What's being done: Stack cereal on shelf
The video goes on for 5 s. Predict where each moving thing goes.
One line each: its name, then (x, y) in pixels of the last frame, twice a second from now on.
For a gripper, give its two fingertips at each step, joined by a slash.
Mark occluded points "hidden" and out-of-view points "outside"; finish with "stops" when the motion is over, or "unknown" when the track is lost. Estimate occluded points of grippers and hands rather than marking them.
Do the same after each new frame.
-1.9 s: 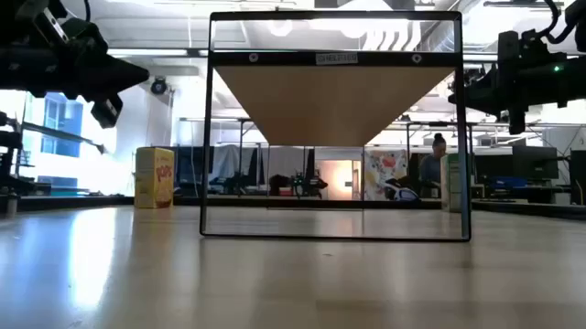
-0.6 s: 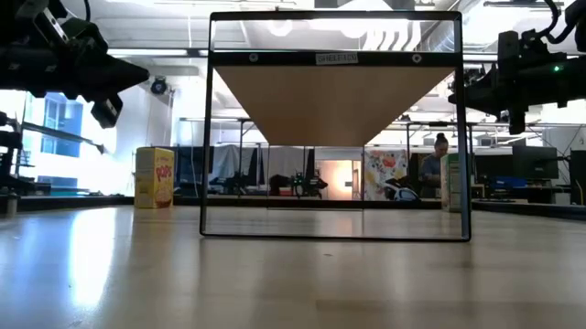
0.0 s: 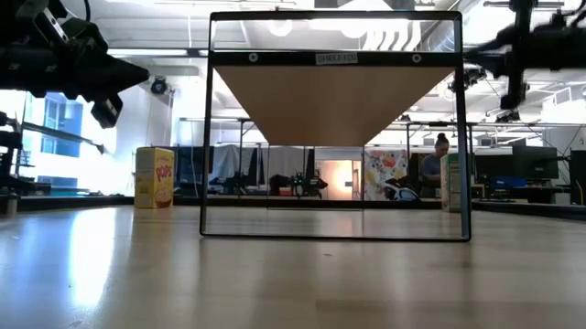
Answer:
green cereal box: (456, 183) (456, 183) (456, 183) (456, 183) (456, 183) (456, 183) (459, 182) (436, 123) (400, 60) hidden hidden
robot's right gripper: (461, 47)/(461, 51) (420, 58)/(446, 70) (426, 110)/(456, 106) (436, 130)/(469, 129) (441, 160)/(473, 157) (441, 172)/(470, 170) (448, 173)/(467, 172) (443, 129)/(456, 131) (396, 0)/(401, 13) (361, 52)/(372, 56) (353, 80)/(366, 82)

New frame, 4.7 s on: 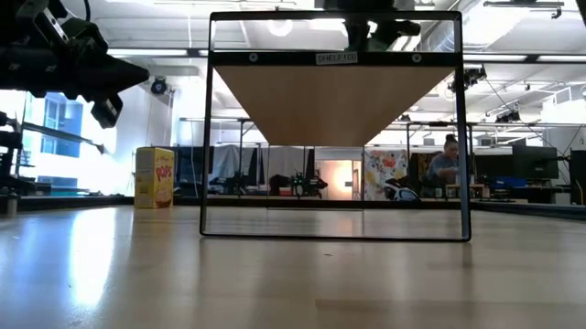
robot's right gripper: (356, 67)/(368, 70) (352, 84)/(366, 87) (354, 86)/(368, 88) (351, 89)/(365, 90) (343, 88)/(368, 91) (338, 76)/(362, 82) (338, 49)/(360, 56) (380, 53)/(390, 55) (396, 90)/(396, 90) (378, 119)/(378, 119) (372, 113)/(372, 113)

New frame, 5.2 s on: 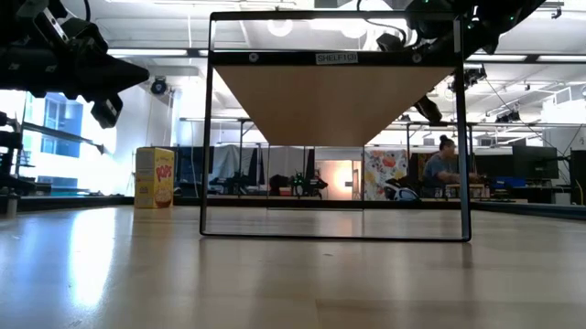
robot's left gripper: (149, 76)/(149, 76) (149, 76)/(149, 76) (149, 76)/(149, 76) (149, 76)/(149, 76) (155, 46)/(154, 42) (185, 40)/(182, 14) (196, 52)/(193, 23) (196, 53)/(195, 24) (196, 53)/(195, 25) (196, 52)/(194, 23) (195, 49)/(191, 20)
robot's right gripper: (370, 111)/(370, 111) (394, 102)/(394, 102) (400, 55)/(400, 55) (394, 35)/(394, 35) (380, 1)/(380, 1) outside outside outside outside outside outside

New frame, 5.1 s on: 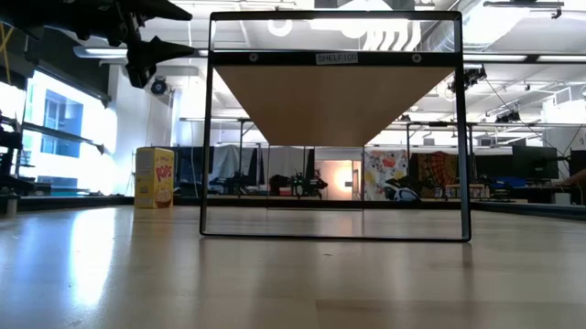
robot's left gripper: (195, 50)/(191, 20) (195, 50)/(191, 20) (195, 50)/(191, 20) (195, 50)/(191, 20) (195, 50)/(191, 20) (195, 50)/(192, 20) (195, 50)/(192, 20) (195, 50)/(192, 20) (195, 50)/(192, 20) outside outside

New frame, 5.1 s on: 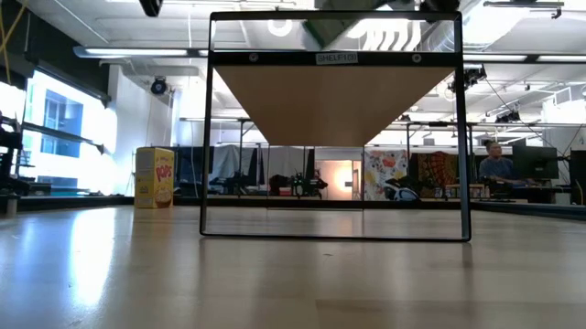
green cereal box: (342, 8) (378, 40) (378, 40) (380, 42) (376, 45) (368, 49) (352, 49) (362, 49) (359, 49) (355, 52) (339, 58)
robot's left gripper: outside outside (326, 10)/(326, 9) (340, 68)/(340, 68) (338, 79)/(338, 79) (333, 88)/(333, 88) (310, 61)/(310, 61) (271, 16)/(271, 16) outside outside outside
robot's right gripper: (354, 2)/(363, 14) (372, 40)/(381, 50) (372, 40)/(381, 50) (374, 41)/(385, 51) (365, 35)/(382, 51) (360, 32)/(382, 53) (359, 19)/(379, 42) (394, 3)/(411, 26) (390, 30)/(392, 33) (375, 67)/(375, 67) (353, 80)/(353, 80)

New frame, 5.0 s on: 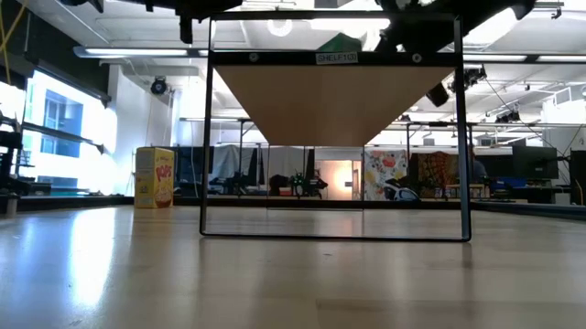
green cereal box: (339, 58) (332, 63) (324, 67) hidden hidden hidden hidden hidden hidden hidden hidden
robot's left gripper: outside outside (239, 13)/(239, 13) (237, 61)/(237, 61) (259, 76)/(259, 76) (293, 88)/(293, 88) (306, 99)/(306, 99) (277, 80)/(277, 80) (245, 11)/(245, 11) outside outside
robot's right gripper: (353, 80)/(353, 80) (341, 83)/(341, 83) (317, 74)/(317, 74) (315, 75)/(315, 75) (308, 80)/(308, 80) (350, 58)/(350, 58) (355, 46)/(355, 46) (377, 19)/(377, 19) (416, 15)/(416, 15) (415, 14)/(415, 14) (412, 13)/(415, 22)

